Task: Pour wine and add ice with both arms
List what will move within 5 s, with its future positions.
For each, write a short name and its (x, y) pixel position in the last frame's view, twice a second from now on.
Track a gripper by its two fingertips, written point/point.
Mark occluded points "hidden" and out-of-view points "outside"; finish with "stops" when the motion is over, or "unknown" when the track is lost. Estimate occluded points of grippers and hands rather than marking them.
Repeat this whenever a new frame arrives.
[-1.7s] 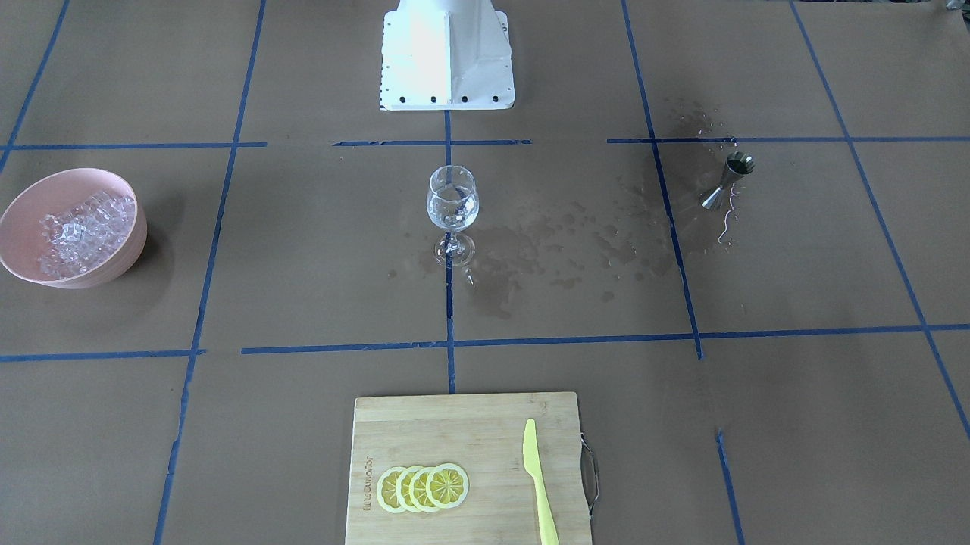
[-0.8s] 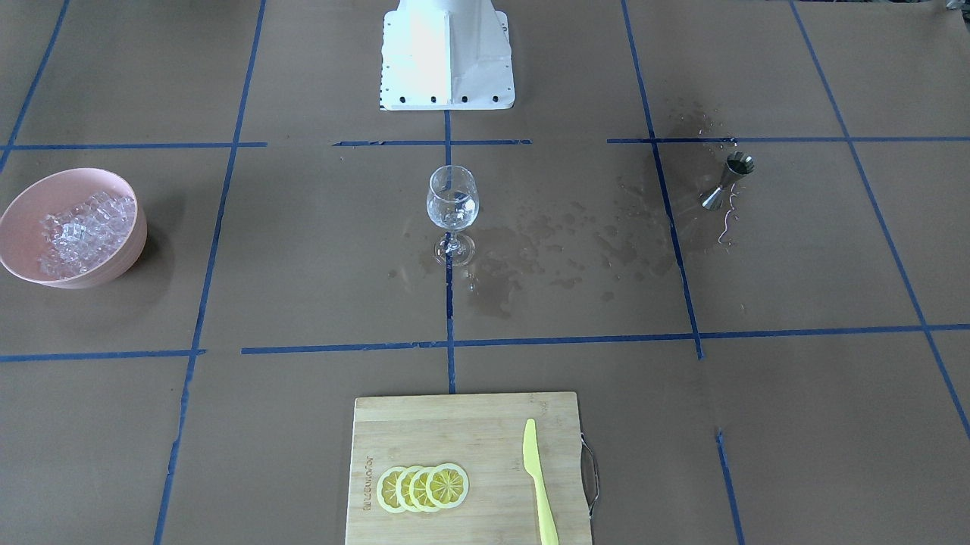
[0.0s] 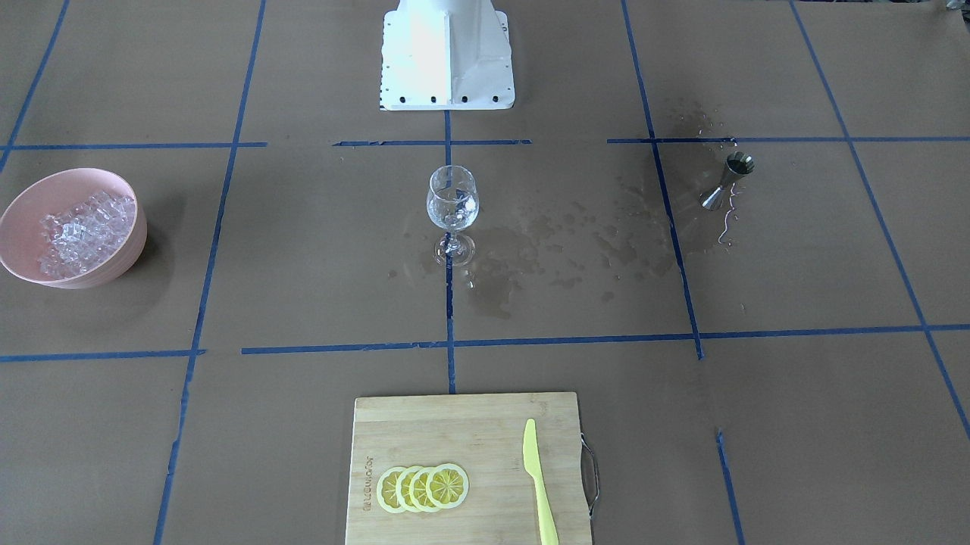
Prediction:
robot's left gripper: outside outside outside/(929, 166) (848, 214)/(796, 191) (783, 193)/(731, 176) (767, 169)/(716, 157) (769, 166)/(718, 157) (757, 169)/(709, 161) (750, 181)/(702, 175) (744, 185)/(699, 179) (735, 189)/(697, 181)

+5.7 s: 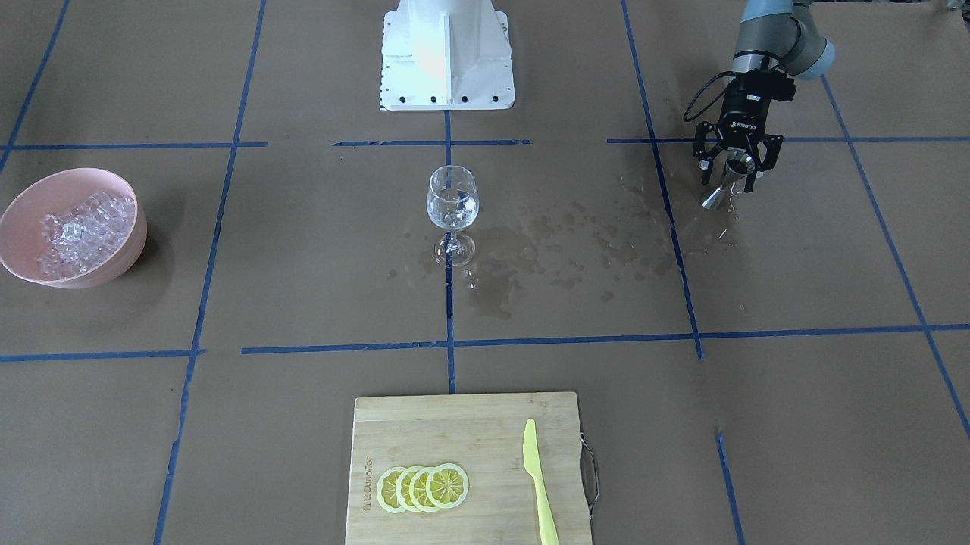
steel jigger: (727, 180) (727, 178) (727, 175) (714, 167) (676, 155) (621, 151) (561, 151) (528, 155) (516, 163) (505, 170) (505, 179)
robot's left gripper: (748, 193)/(708, 185) (742, 195)/(707, 189) (730, 194)/(716, 191) (721, 186)/(709, 183) (674, 175)/(661, 172) (622, 173)/(609, 169) (560, 172)/(547, 170) (529, 179)/(516, 178) (515, 186)/(503, 186) (514, 188)/(503, 190) (514, 197)/(506, 200)

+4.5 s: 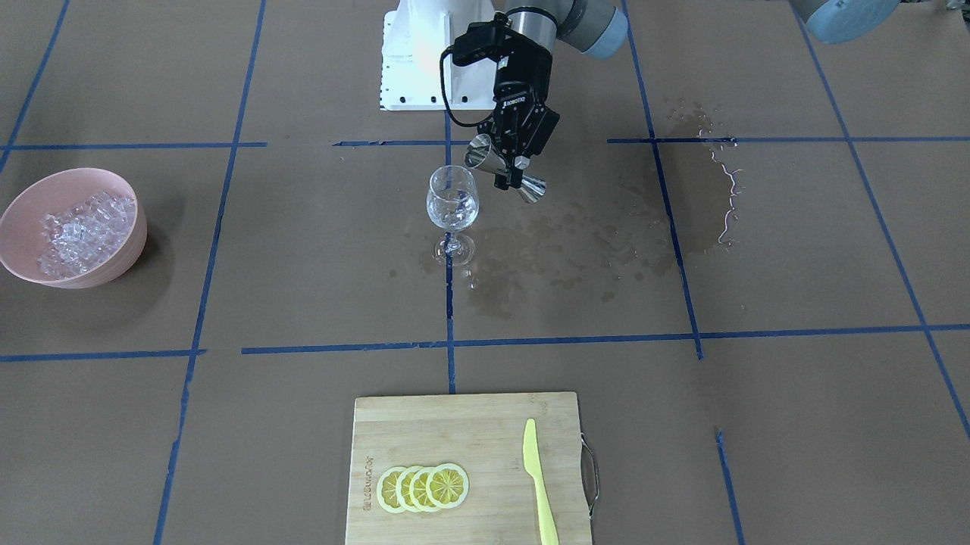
steel jigger: (505, 170) (505, 179) (502, 179) (499, 178) (504, 176) (523, 172) (582, 171) (659, 172) (735, 174) (745, 172) (746, 171)
robot's left gripper: (514, 187)/(503, 189) (513, 197)/(505, 199) (513, 201)/(508, 204) (511, 199)/(509, 202) (502, 193)/(501, 197) (515, 190)/(513, 194) (608, 187)/(602, 190) (715, 181)/(703, 183) (756, 192)/(744, 194) (752, 192)/(738, 193) (750, 192)/(736, 191)

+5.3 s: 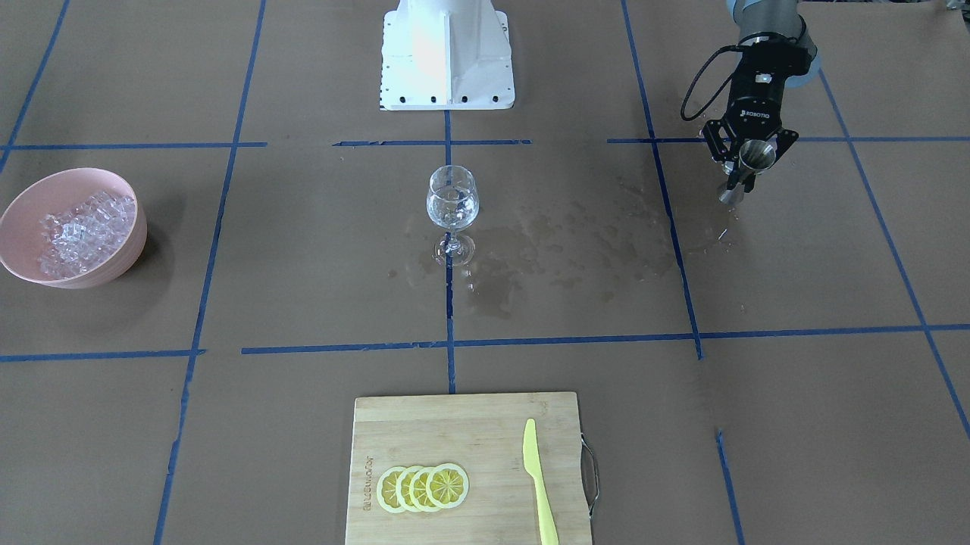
steel jigger: (747, 170) (746, 183) (740, 188) (732, 191) (726, 194) stops
robot's left gripper: (749, 191)/(735, 189) (747, 205)/(736, 202) (724, 212)/(713, 210) (723, 214)/(712, 211) (722, 214)/(711, 212) (723, 215)/(711, 212) (725, 215)/(709, 212) (732, 214)/(706, 209) (747, 204)/(699, 191) (774, 183)/(725, 168) (838, 188)/(786, 176)

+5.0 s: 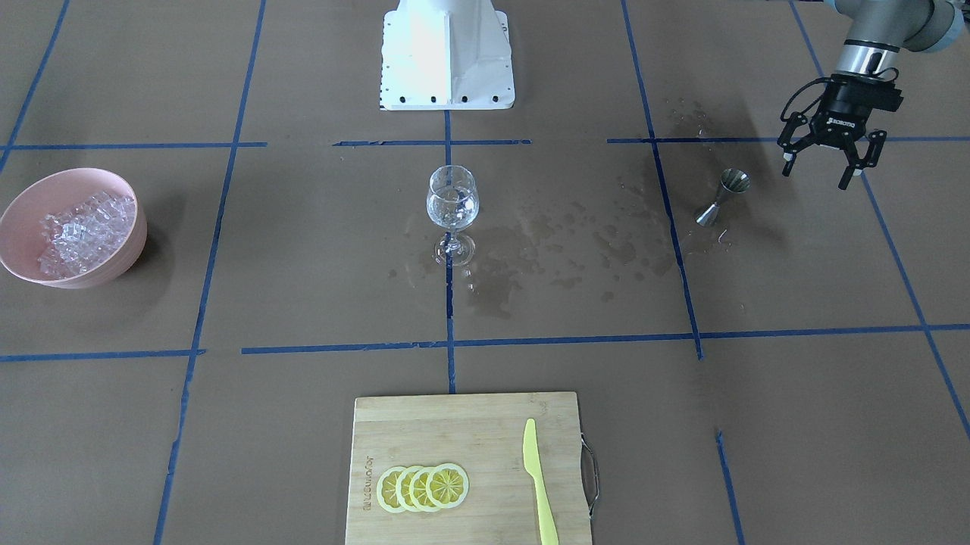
clear ice cube: (79, 235) (79, 235) (79, 235) (79, 235) (79, 235) (79, 235) (79, 235) (172, 218) (286, 195) (424, 157) (460, 151)
robot's left gripper: (842, 190)/(789, 178) (882, 196)/(831, 180) (896, 170)/(852, 151) (897, 162)/(857, 147) (898, 161)/(858, 145) (899, 160)/(858, 144) (899, 161)/(859, 144) (899, 161)/(859, 144) stops
robot's right gripper: outside outside (60, 202)/outside (80, 227)/(24, 233) (93, 231)/(44, 236) (92, 238)/(59, 242) (82, 238)/(69, 240) (118, 227)/(104, 229) (300, 195)/(287, 196) (453, 151)/(439, 151) (476, 147)/(462, 147)

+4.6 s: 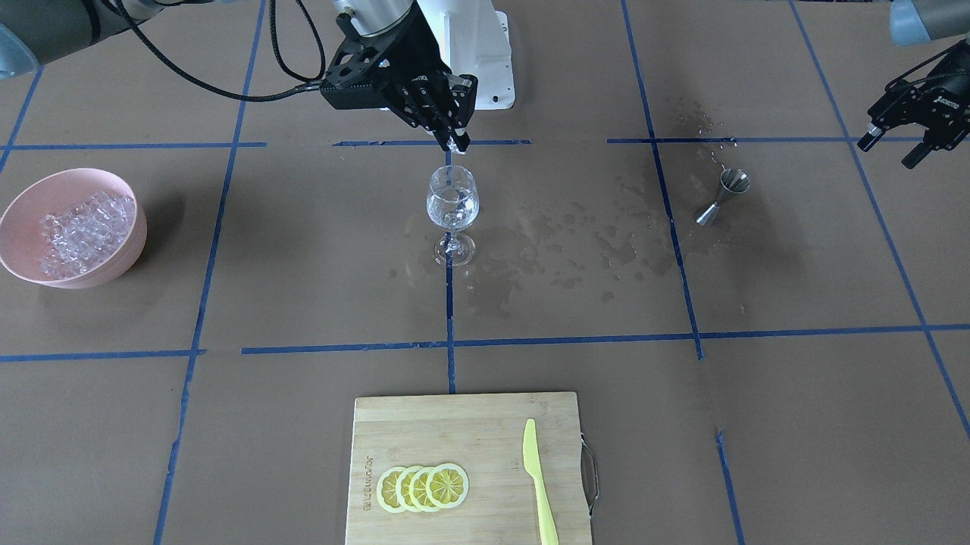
clear ice cube: (456, 148) (461, 152) (460, 156) (455, 178) (452, 203) stops
robot's left gripper: (906, 165)/(864, 149) (906, 164)/(865, 148) (907, 164)/(865, 148) (907, 164)/(865, 148) (908, 165)/(866, 149) (911, 166)/(869, 151) (912, 166)/(869, 150) (912, 166)/(869, 150) (911, 167)/(868, 150) (925, 173)/(876, 155) (968, 170)/(911, 158)
robot's right gripper: (467, 147)/(453, 147) (475, 149)/(462, 149) (472, 156)/(459, 155) (475, 158)/(451, 157) (476, 160)/(441, 159) (396, 180)/(363, 176) (221, 225)/(186, 222) outside outside outside outside

